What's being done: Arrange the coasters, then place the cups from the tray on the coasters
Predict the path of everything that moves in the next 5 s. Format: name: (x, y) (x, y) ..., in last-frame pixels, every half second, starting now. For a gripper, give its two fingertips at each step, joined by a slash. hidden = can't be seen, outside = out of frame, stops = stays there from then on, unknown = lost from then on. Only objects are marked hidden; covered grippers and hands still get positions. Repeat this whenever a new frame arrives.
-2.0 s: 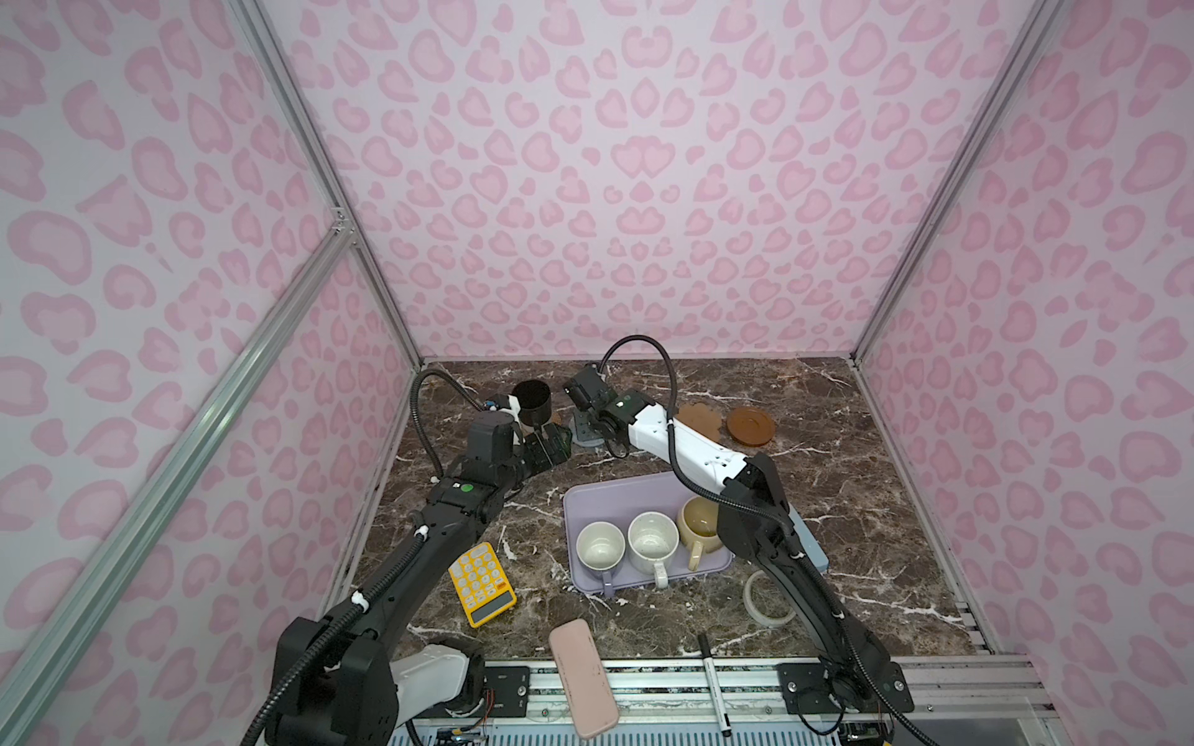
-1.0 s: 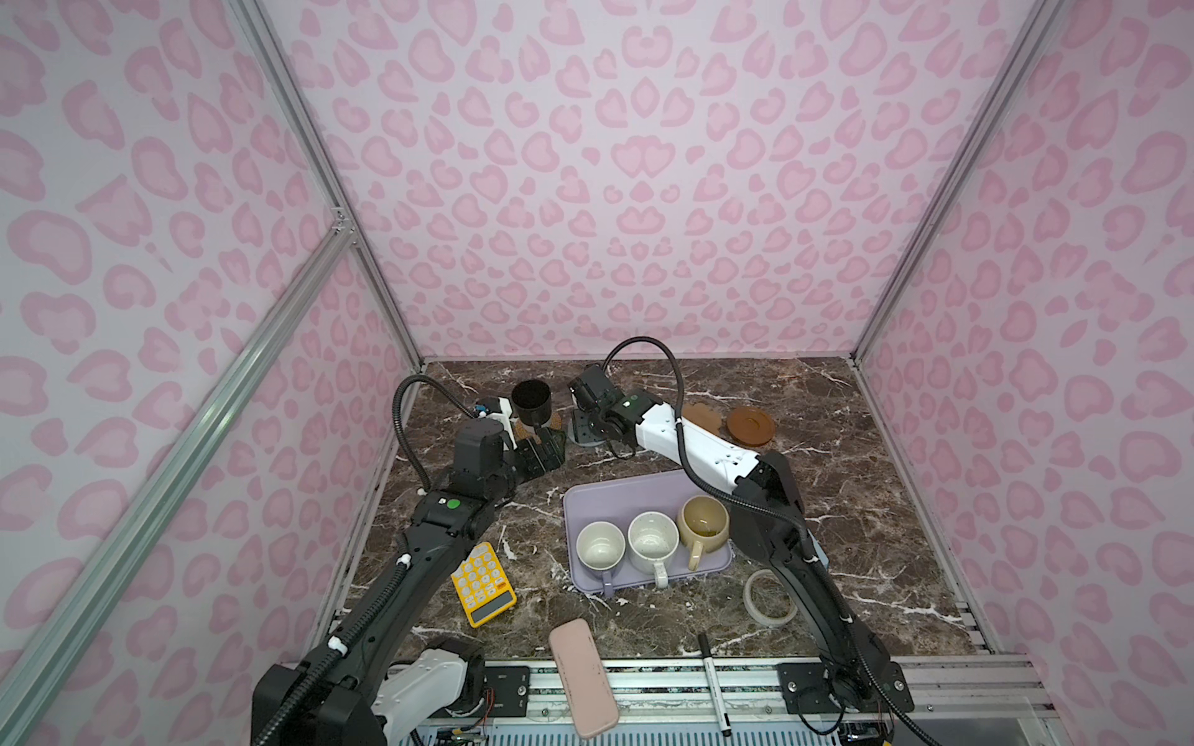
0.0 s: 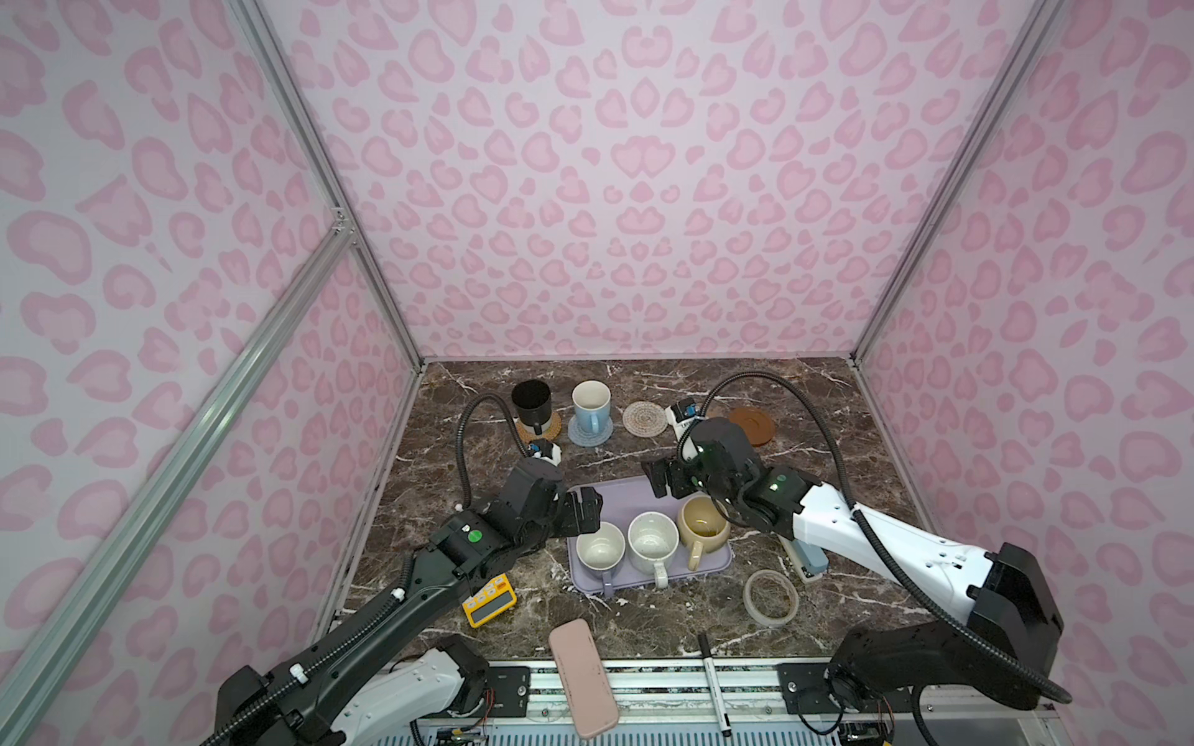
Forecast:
purple mug with white interior: (601, 552) (601, 552) (601, 552) (600, 550) (599, 547) (593, 534) (584, 491) (614, 423) hidden hidden hidden
robot's left gripper: (554, 504)/(601, 500) (562, 558)/(611, 558) (577, 579)/(613, 581) (585, 581)/(607, 583) (594, 580)/(602, 581) (591, 575)/(599, 576) (584, 530)/(592, 530) (616, 459)/(624, 459) (641, 425)/(648, 425) stops
robot's right gripper: (643, 465)/(686, 447) (645, 498)/(680, 468) (651, 504)/(685, 473) (652, 505)/(686, 472) (652, 505)/(686, 473) (653, 506)/(687, 474) (654, 491)/(689, 463) (679, 458)/(716, 442) (685, 444)/(721, 432) stops

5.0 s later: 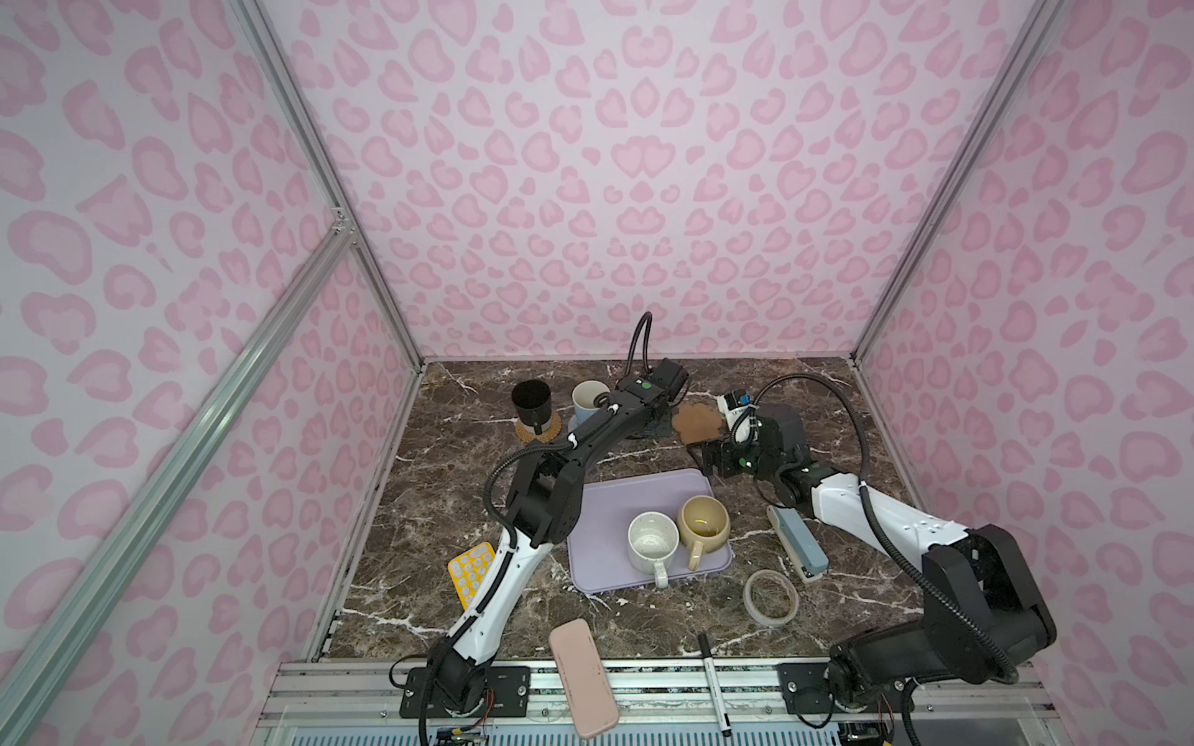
white mug: (653, 543) (653, 543) (653, 543) (653, 543) (653, 543) (653, 543) (653, 542) (649, 539) (641, 531) (638, 526) (641, 497)
robot's left gripper: (643, 428)/(650, 428) (643, 430)/(650, 431) (631, 433)/(660, 434) (616, 416)/(664, 416) (574, 479)/(622, 479) (566, 519)/(612, 519) (572, 532)/(615, 528) (571, 536)/(613, 531) (568, 536)/(609, 531) (564, 530)/(604, 521) (569, 503)/(608, 494)
robot's right gripper: (688, 448)/(723, 438) (688, 447)/(723, 437) (690, 443)/(726, 433) (694, 449)/(732, 438) (671, 497)/(712, 481) (668, 547)/(699, 529) (654, 576)/(676, 562) (651, 579)/(666, 571) (651, 566)/(659, 562) (652, 560)/(659, 557) (650, 529)/(658, 525)

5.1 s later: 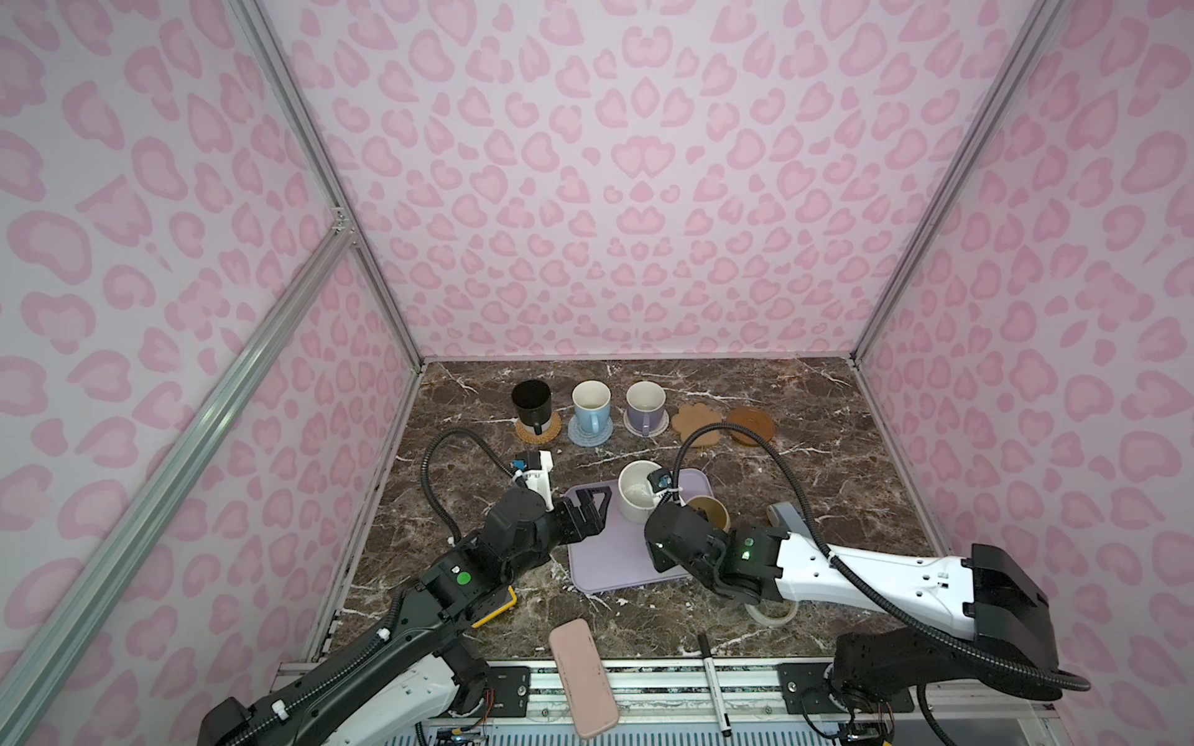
white mug: (642, 492) (672, 444) (698, 416) stops
robot's left gripper: (570, 499)/(609, 490) (594, 467)/(635, 459) (632, 434)/(674, 428) (646, 406)/(688, 399) (643, 414)/(685, 406) (644, 417)/(685, 410) (642, 417)/(683, 409) (635, 418)/(677, 410) (615, 436)/(657, 430) (609, 481)/(650, 481) (622, 506)/(664, 509)
robot's right gripper: (652, 521)/(660, 518) (678, 472)/(686, 470) (703, 442)/(711, 441) (707, 421)/(714, 420) (702, 424)/(709, 424) (700, 427)/(707, 426) (697, 426)/(707, 425) (693, 424)/(712, 423) (695, 424)/(742, 422) (702, 477)/(748, 471) (689, 539)/(734, 527)

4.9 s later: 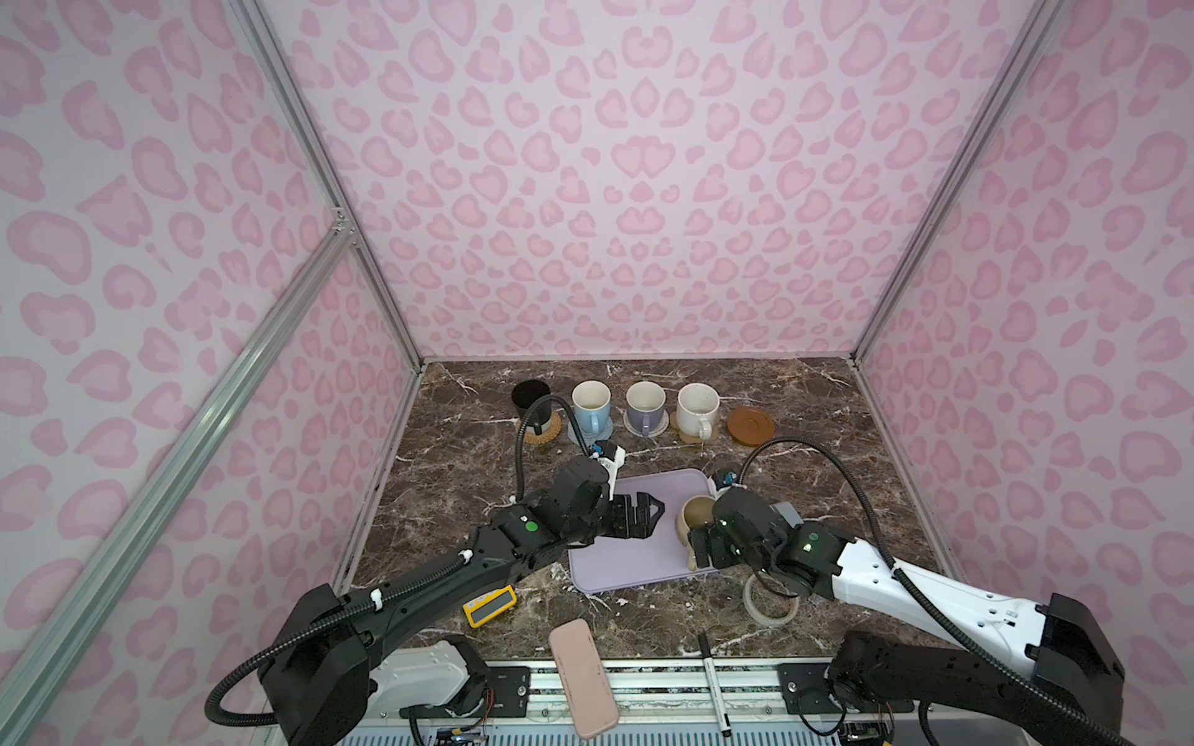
tan mug: (703, 526) (701, 524) (696, 520) (694, 517) (694, 517) (692, 515) (690, 509) (692, 476) (733, 438) (757, 422) (755, 419)
robot's left gripper: (622, 505)/(663, 508) (628, 512)/(669, 513) (627, 516)/(668, 515) (627, 518)/(668, 517) (627, 516)/(668, 515) (625, 515)/(666, 513) (621, 511)/(662, 509) (624, 495)/(664, 493) (639, 459)/(683, 461) (666, 437)/(712, 442) (676, 421)/(721, 423)
robot's right gripper: (690, 535)/(735, 523) (689, 552)/(731, 542) (699, 550)/(718, 546) (697, 549)/(713, 545) (698, 550)/(711, 546) (701, 548)/(707, 547) (701, 544)/(708, 542) (702, 513)/(710, 511) (735, 469)/(743, 469) (769, 451)/(776, 452) (759, 435)/(766, 436)

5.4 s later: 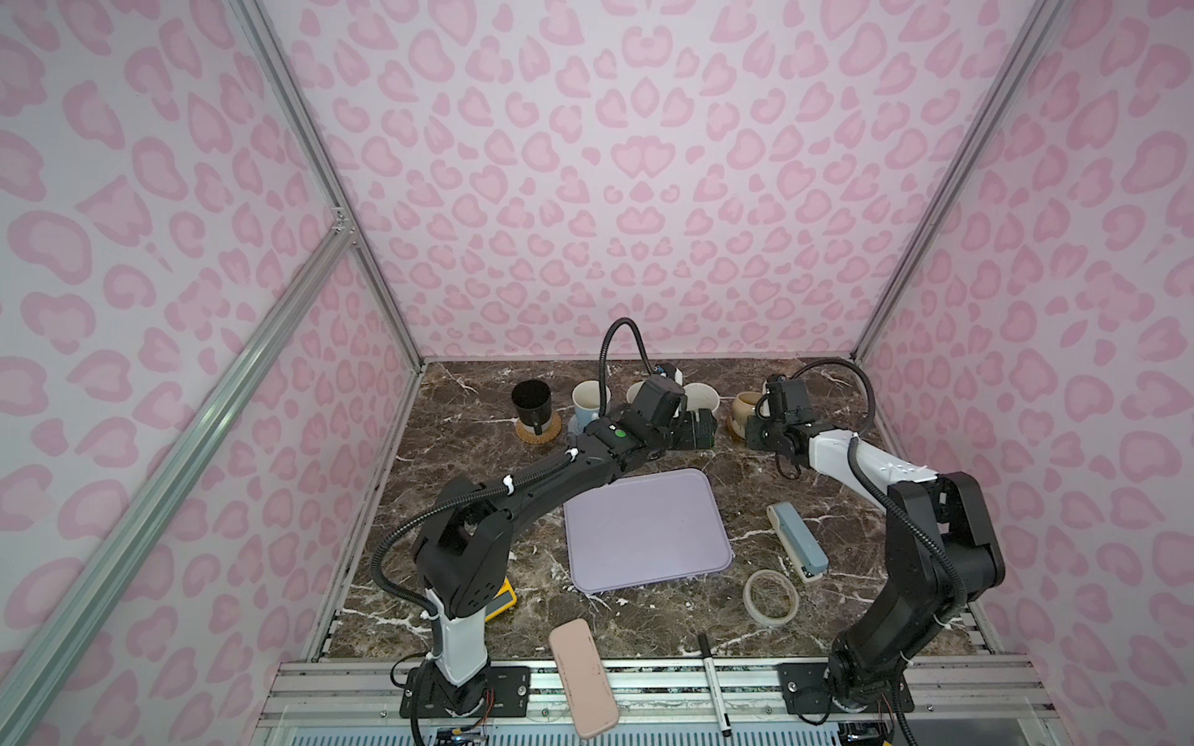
robot's left gripper: (674, 425)/(718, 424) (675, 430)/(718, 429) (676, 434)/(718, 432) (673, 438)/(716, 435) (666, 438)/(709, 435) (595, 438)/(642, 435) (454, 446)/(508, 432) (430, 472)/(478, 457) (439, 457)/(484, 445) (452, 471)/(497, 462) (457, 458)/(502, 453)
robot's right gripper: (754, 430)/(761, 431) (752, 432)/(758, 432) (753, 437)/(759, 438) (753, 454)/(766, 455) (752, 450)/(769, 451) (768, 441)/(816, 449) (801, 450)/(849, 461) (805, 454)/(854, 463) (787, 458)/(833, 464) stops

